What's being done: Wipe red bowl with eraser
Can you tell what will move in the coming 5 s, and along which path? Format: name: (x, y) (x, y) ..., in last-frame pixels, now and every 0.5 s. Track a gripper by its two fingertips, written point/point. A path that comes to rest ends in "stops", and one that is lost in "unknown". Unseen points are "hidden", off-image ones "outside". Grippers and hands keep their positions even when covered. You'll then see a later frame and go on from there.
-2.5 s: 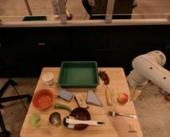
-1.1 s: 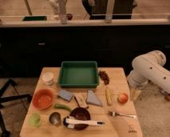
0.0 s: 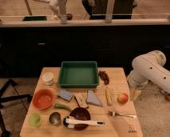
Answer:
robot's right gripper: (132, 99)/(127, 80) (132, 99)/(127, 79) (121, 93)/(120, 76) (114, 90)/(115, 75) (114, 90)/(114, 75) (113, 93)/(110, 77) (112, 98)/(102, 81) (111, 99)/(99, 81) (107, 100)/(90, 88) (107, 100)/(89, 89) (96, 96)/(77, 91)

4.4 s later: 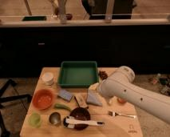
robot's right gripper: (107, 100)/(89, 89) (99, 97)/(80, 90) (91, 94)/(72, 92) (88, 93)/(70, 94) (87, 94)/(69, 96) (85, 94)/(68, 98) (86, 94)/(70, 101) (87, 95)/(72, 105) (87, 96)/(72, 105) (87, 96)/(72, 105) (85, 94)/(71, 104)

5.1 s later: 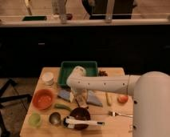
wooden-backed eraser: (81, 101) (81, 101) (81, 101) (81, 101) (82, 100) (82, 98) (81, 95) (80, 95) (76, 94) (68, 94) (65, 94)
robot's right gripper: (85, 93)/(71, 103) (84, 92)/(71, 102) (83, 94)/(70, 104) (81, 97)/(74, 102) (78, 97)/(77, 98) (79, 94)/(78, 94) (79, 91)/(78, 91) (78, 89)/(77, 90) (78, 89)/(77, 89) (68, 89)/(67, 89) (65, 89)/(64, 89)

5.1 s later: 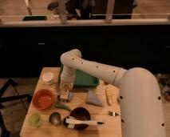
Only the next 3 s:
wooden-backed eraser: (65, 94) (63, 94) (53, 96) (49, 98) (48, 97) (46, 97) (45, 97)
robot's right gripper: (65, 89)/(64, 89) (65, 89)/(64, 89) (55, 90)/(54, 90) (52, 92)/(51, 92) (52, 92)/(51, 92) (51, 92)/(50, 91) (48, 92)/(47, 91)

